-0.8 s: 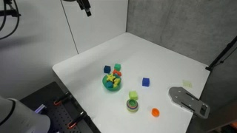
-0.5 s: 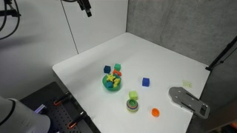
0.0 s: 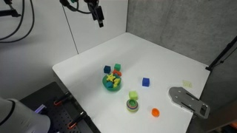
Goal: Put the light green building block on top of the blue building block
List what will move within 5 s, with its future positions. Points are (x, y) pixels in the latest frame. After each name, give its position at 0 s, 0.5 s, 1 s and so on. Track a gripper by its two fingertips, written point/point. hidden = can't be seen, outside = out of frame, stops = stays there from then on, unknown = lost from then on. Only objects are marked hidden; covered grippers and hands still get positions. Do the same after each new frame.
light green block: (133, 96) (133, 96) (133, 96) (133, 96) (133, 96) (133, 96) (133, 96) (133, 96) (133, 96) (133, 96) (132, 87)
gripper: (101, 27)/(95, 20) (118, 43)/(111, 35) (125, 52)/(116, 44) (128, 56)/(119, 48) (135, 70)/(127, 62) (138, 82)/(130, 74) (138, 92)/(131, 83) (138, 98)/(132, 88) (136, 97)/(131, 87) (134, 98)/(129, 89) (133, 96)/(130, 90)

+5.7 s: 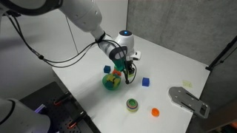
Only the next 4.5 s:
light green block: (130, 73) (118, 62) (113, 61) (108, 63) (107, 64) stops
gripper: (130, 75)/(127, 71) (119, 62)/(115, 58) (117, 62)/(114, 58) (110, 63)/(106, 60) (108, 66)/(104, 64) (107, 66)/(103, 64) (108, 66)/(103, 64) (110, 65)/(102, 61) (112, 60)/(105, 56) (113, 53)/(105, 49)

